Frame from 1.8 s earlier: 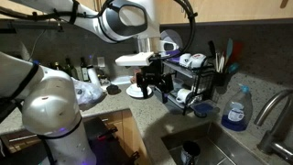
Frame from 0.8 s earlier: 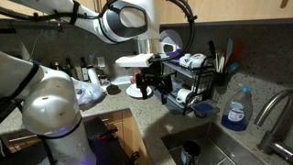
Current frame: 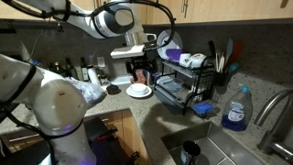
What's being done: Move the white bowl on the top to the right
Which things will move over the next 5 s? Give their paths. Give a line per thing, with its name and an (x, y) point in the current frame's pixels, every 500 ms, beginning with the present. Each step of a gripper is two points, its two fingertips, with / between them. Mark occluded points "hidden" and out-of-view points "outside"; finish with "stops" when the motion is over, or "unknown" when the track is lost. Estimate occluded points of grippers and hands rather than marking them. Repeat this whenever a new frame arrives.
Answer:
gripper: (153, 80)/(137, 80) (143, 78)/(129, 78) (139, 79)/(126, 79) (139, 79)/(126, 79) (136, 81)/(123, 79) (133, 83)/(123, 79) (137, 83)/(128, 79) (140, 86)/(131, 82) (142, 89)/(133, 86) (144, 90)/(137, 86) (142, 92)/(137, 89)

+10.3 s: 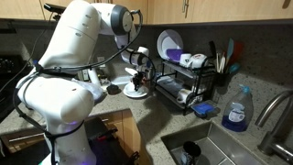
gripper: (136, 91)/(135, 90) (137, 90)/(136, 89) (137, 90)/(137, 89) (138, 90)/(137, 89) (140, 93)/(137, 91) (140, 91)/(139, 91) (140, 91)/(139, 90) (145, 90)/(145, 89) (145, 88)/(144, 86) (141, 87)/(140, 86) (139, 92)/(136, 89)

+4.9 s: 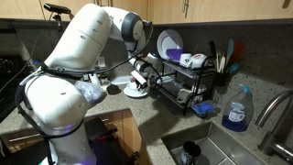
small white bowl: (135, 87) (134, 86) (133, 85) (133, 84) (134, 83) (136, 84) (138, 94) (142, 104) (149, 110) (151, 116) hidden
gripper: (139, 90)/(137, 89) (137, 93)/(136, 92) (137, 93)/(136, 92) (137, 87)/(136, 86) (138, 83)/(138, 82) (142, 89)/(142, 88) (142, 100)/(142, 99) (146, 112)/(146, 111) (153, 120)/(152, 119) (154, 123)/(153, 122) (154, 128)/(153, 127)

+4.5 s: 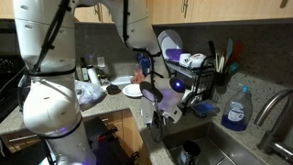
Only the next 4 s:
small white bowl: (151, 116) hidden hidden hidden hidden hidden (156, 119) stops
gripper: (154, 124)/(153, 122) (154, 129)/(153, 127) (154, 130)/(154, 128) (155, 130)/(154, 129) (155, 134)/(155, 125) (158, 132)/(155, 118) (151, 113)/(145, 101) (138, 86)/(130, 78) (134, 75)/(124, 70)

